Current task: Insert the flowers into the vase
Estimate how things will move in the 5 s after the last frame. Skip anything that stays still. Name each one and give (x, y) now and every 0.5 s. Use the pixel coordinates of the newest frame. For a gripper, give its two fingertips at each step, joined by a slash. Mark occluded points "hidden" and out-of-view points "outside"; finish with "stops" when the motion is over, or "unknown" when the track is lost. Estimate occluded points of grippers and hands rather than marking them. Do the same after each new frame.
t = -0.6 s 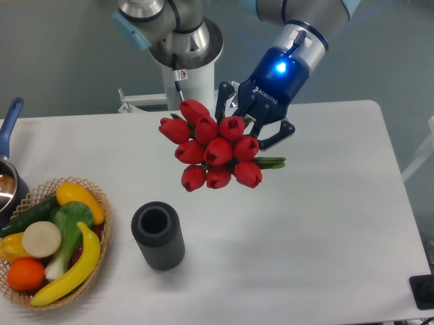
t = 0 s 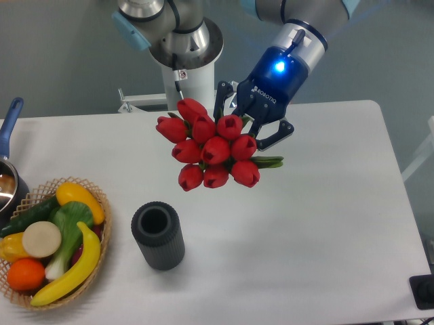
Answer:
red tulip bouquet: (214, 146) (194, 139) (175, 133) (138, 144) (124, 156) (127, 163) (130, 167) (134, 173) (141, 181) (148, 189) (152, 196)
gripper: (231, 165)/(212, 152) (221, 165)/(203, 152) (192, 169)/(176, 154) (144, 185)/(132, 166) (133, 195)/(123, 175) (133, 202)/(123, 182) (133, 202)/(124, 183) (137, 203)/(127, 185) (141, 212)/(132, 194) (149, 216)/(140, 199) (151, 220)/(142, 203)

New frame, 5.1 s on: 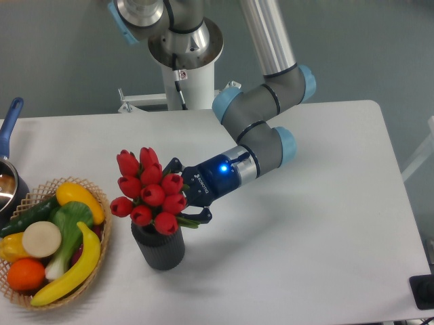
red tulip bouquet: (153, 197) (155, 199) (156, 202) (159, 204) (161, 207) (158, 205) (149, 211) stops
gripper: (154, 222)/(144, 205) (156, 224)/(147, 207) (156, 225)/(146, 208) (157, 227)/(147, 210) (161, 231)/(145, 204) (165, 232)/(145, 200) (168, 233)/(145, 195) (185, 228)/(160, 193) (216, 220)/(186, 189) (243, 198)/(212, 174) (292, 170)/(259, 151)

